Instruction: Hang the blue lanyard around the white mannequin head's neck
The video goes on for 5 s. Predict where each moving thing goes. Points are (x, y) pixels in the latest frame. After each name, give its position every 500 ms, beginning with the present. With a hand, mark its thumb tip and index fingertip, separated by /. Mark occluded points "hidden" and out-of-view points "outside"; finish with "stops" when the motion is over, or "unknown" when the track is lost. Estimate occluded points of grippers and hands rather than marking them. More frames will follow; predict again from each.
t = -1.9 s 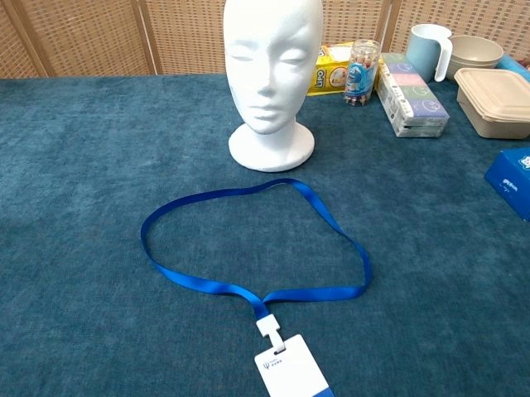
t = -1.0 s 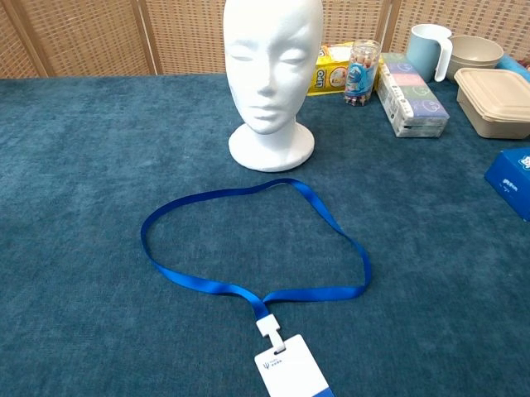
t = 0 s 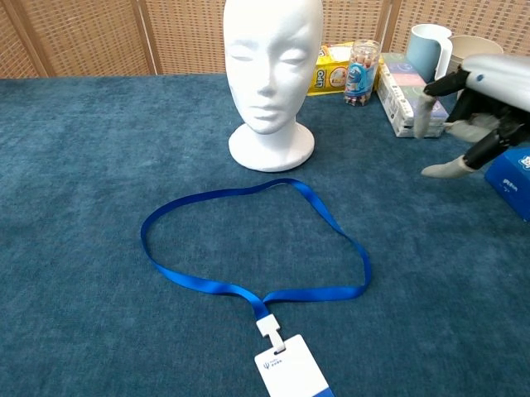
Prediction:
right robot hand: (424, 172)/(419, 136) (376, 202)/(370, 169) (335, 219)/(333, 189) (321, 223)/(320, 195) (329, 232)/(329, 205) (338, 232)/(340, 207) (359, 220)/(361, 199) (368, 209)/(370, 193) (363, 205)/(366, 196) (357, 204)/(360, 198) (353, 203)/(356, 196)

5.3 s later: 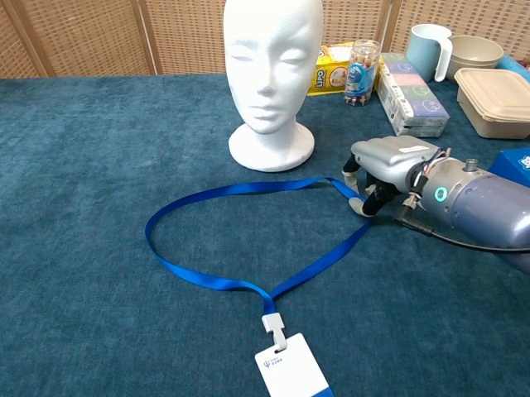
left robot hand: outside outside (73, 151)/(67, 122) (107, 163)/(100, 142) (152, 186)/(144, 173) (163, 199)/(153, 188) (170, 207)/(159, 196) (172, 210)/(159, 200) (173, 210)/(158, 201) (174, 208)/(156, 198) (172, 213)/(152, 196)
right robot hand: (351, 202)/(354, 194) (348, 202)/(352, 195) (348, 204)/(352, 197) (350, 207)/(353, 200) (353, 211)/(355, 204) (357, 214)/(360, 207) (360, 216)/(363, 209) (363, 217)/(365, 210) (366, 218)/(367, 211) (369, 217)/(369, 210) (370, 217)/(369, 210)

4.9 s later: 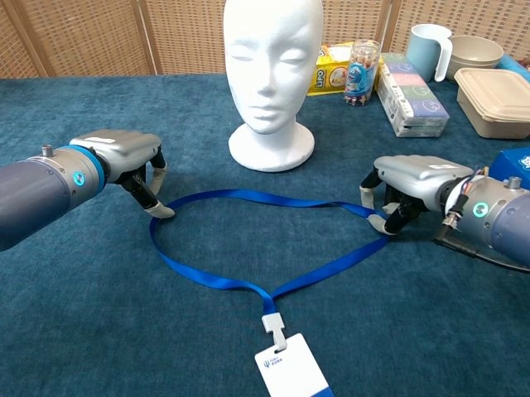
blue lanyard with ID badge: (277, 289) (277, 288) (278, 288) (279, 288) (280, 287) (281, 286) (282, 284) (281, 281) (278, 275) (267, 249) (246, 198)
left robot hand: (172, 213)/(152, 196) (169, 208)/(150, 195) (171, 202)/(152, 190) (172, 207)/(153, 190) (168, 205)/(153, 191) (164, 198)/(155, 190) (165, 193)/(156, 187) (164, 189)/(154, 184) (158, 180)/(147, 176) (143, 138)/(130, 135) (124, 60)/(108, 56)
right robot hand: (370, 218)/(369, 210) (371, 217)/(370, 209) (373, 217)/(372, 209) (375, 217)/(373, 209) (375, 217)/(373, 210) (377, 216)/(374, 209) (379, 214)/(377, 207) (381, 209)/(379, 203) (377, 199)/(375, 192) (362, 162)/(359, 154) (340, 95)/(334, 89)

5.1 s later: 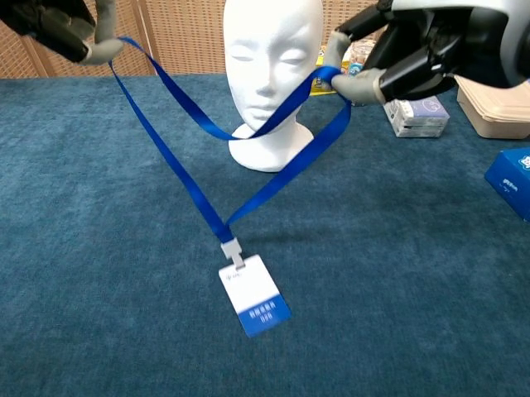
blue lanyard with ID badge: (242, 188) (243, 118) (260, 87) (275, 65) (277, 57) (279, 58) (280, 81) (295, 124) (284, 162) stops
left robot hand: (120, 45)/(104, 41) outside outside outside outside outside outside outside outside outside (11, 35)/(12, 10)

